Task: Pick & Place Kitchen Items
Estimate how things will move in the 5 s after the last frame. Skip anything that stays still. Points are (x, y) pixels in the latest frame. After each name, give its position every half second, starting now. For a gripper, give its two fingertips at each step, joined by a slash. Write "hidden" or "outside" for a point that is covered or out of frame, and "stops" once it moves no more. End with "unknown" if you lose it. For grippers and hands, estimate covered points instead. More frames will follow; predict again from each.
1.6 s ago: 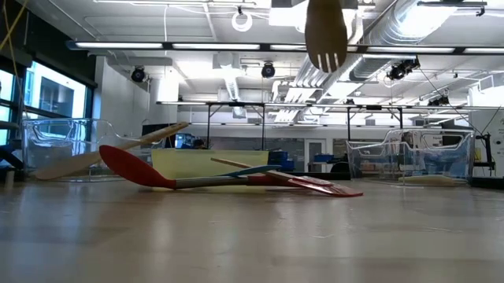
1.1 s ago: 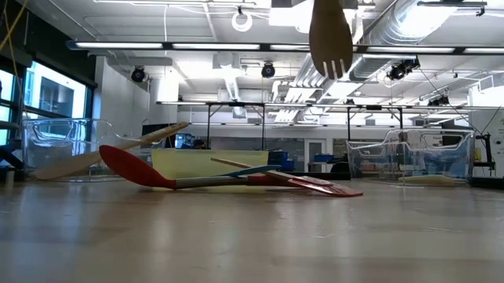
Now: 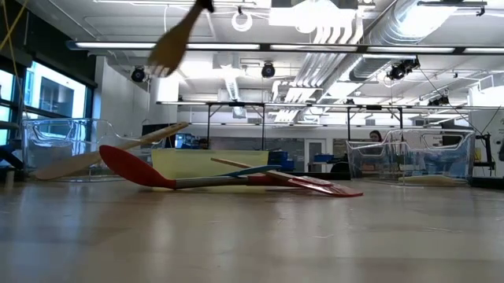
wooden fork: (174, 39) (151, 65) (128, 91) (111, 115) (103, 137) (96, 154) stops
robot's left gripper: (214, 13)/(214, 13) (155, 40)/(156, 40) (140, 81)/(141, 81) (128, 110)/(129, 111) (112, 131)/(113, 131) (111, 130)/(119, 132) (114, 126)/(124, 129) (153, 100)/(162, 91) (179, 82)/(184, 68) stops
robot's right gripper: outside outside outside outside outside/(303, 4) outside/(302, 9) outside/(302, 12) (307, 29)/(310, 50) (293, 108)/(300, 114) (291, 141)/(298, 142) (287, 146)/(296, 148)

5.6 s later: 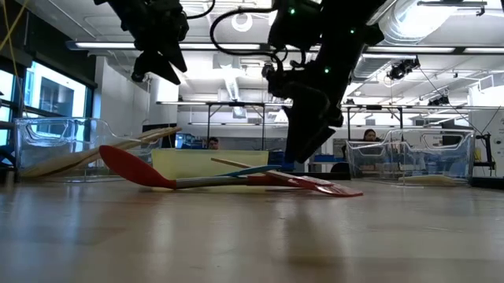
red spatula with wooden handle: (296, 180) (300, 176) (302, 172) (293, 169) (289, 159) (296, 129) (326, 67) (342, 22) (330, 11) (310, 10) (303, 14)
robot's left gripper: (180, 83)/(186, 71) (181, 83)/(187, 71) (181, 83)/(187, 71) (181, 83)/(187, 71) (180, 83)/(186, 71) (181, 81)/(183, 70) (191, 76)/(189, 63) (237, 5)/outside outside outside outside
robot's right gripper: (288, 160)/(299, 160) (289, 180)/(300, 176) (293, 186)/(303, 182) (295, 183)/(296, 183) (293, 175)/(294, 175) (300, 143)/(301, 143) (321, 93)/(321, 94) (328, 17)/(328, 18) outside outside (267, 6)/(268, 8)

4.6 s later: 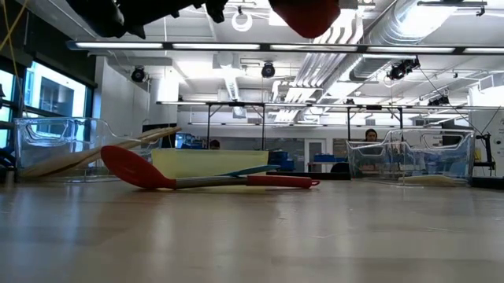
red spatula with wooden handle: (305, 11) (302, 14) (302, 15) (300, 22) (276, 40) (226, 64) (204, 99) (195, 108) (194, 114) (198, 129) (199, 150)
robot's left gripper: outside outside outside outside outside (230, 36)/(230, 36) (218, 81)/(218, 81) (209, 100)/(209, 100) (212, 97)/(212, 97) (217, 118)/(217, 117) (216, 137)/(216, 137)
robot's right gripper: (272, 1)/(272, 2) (267, 6)/(268, 8) (268, 8)/(269, 9) (269, 18)/(271, 22) (278, 5)/(284, 7) outside (301, 8)/(309, 6) (299, 15)/(308, 13) (292, 31)/(300, 30) stops

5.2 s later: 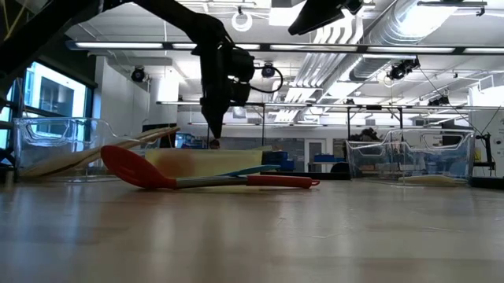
robot's left gripper: (218, 138)/(219, 137) (212, 138)/(214, 137) (198, 116)/(199, 114) (186, 77)/(185, 72) (192, 76)/(187, 60) (223, 97)/(205, 88) (227, 142)/(209, 142) (234, 157)/(220, 157) (232, 172)/(216, 173) (227, 188)/(211, 191) (223, 193)/(221, 194)
robot's right gripper: (292, 32)/(299, 32) (297, 39)/(304, 38) (300, 43)/(307, 42) (300, 43)/(308, 43) (302, 45)/(309, 47) (322, 60)/(325, 61) (350, 56)/(348, 58) stops

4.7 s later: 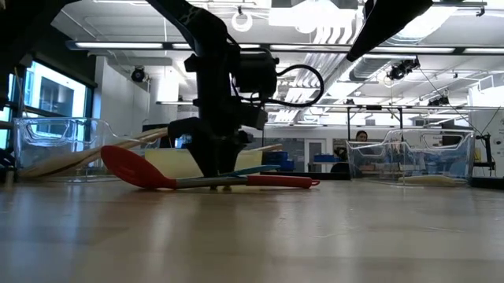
small blue spatula: (235, 174) (236, 164) (236, 152) (237, 130) (237, 109) (234, 113) (229, 134) (227, 155) (227, 162) stops
robot's left gripper: (226, 192)/(213, 194) (221, 193)/(220, 194) (220, 163)/(219, 163) (214, 120)/(214, 120) (227, 104)/(226, 104) (234, 120)/(234, 120) (223, 145)/(223, 144) (213, 149)/(215, 147) (219, 148)/(219, 147) (188, 118)/(181, 111) (169, 115)/(161, 116)
robot's right gripper: (352, 55)/(349, 59) (351, 55)/(348, 58) (351, 55)/(349, 58) (354, 56)/(351, 60) (359, 75)/(355, 76) (363, 84)/(358, 84) (362, 83)/(356, 83) (358, 78)/(352, 80) (357, 76)/(352, 79) (359, 70)/(352, 75) (353, 64)/(343, 69)

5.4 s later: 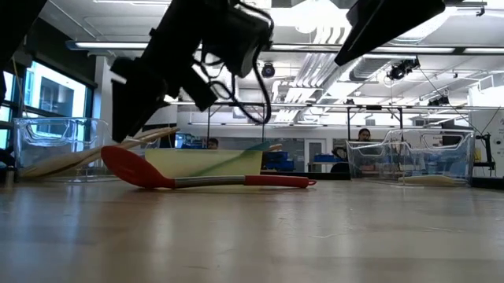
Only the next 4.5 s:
red slotted spoon: (195, 178) (195, 178) (195, 178) (186, 174) (177, 160) (201, 106) (193, 38) (136, 47) (101, 86) (90, 115)
robot's left gripper: (129, 136)/(116, 142) (117, 153)/(106, 163) (124, 165)/(111, 178) (121, 181)/(114, 189) (109, 180)/(107, 181) (144, 122)/(143, 123) (184, 53)/(184, 53) (115, 67)/(116, 68) (60, 107)/(61, 108) (68, 136)/(69, 137)
robot's right gripper: (349, 56)/(337, 63) (357, 54)/(342, 64) (360, 52)/(343, 63) (357, 50)/(340, 60) (356, 50)/(340, 60) (358, 39)/(338, 51) (379, 15)/(351, 31) (386, 11)/(356, 26) (380, 12)/(352, 27) (378, 1)/(349, 19)

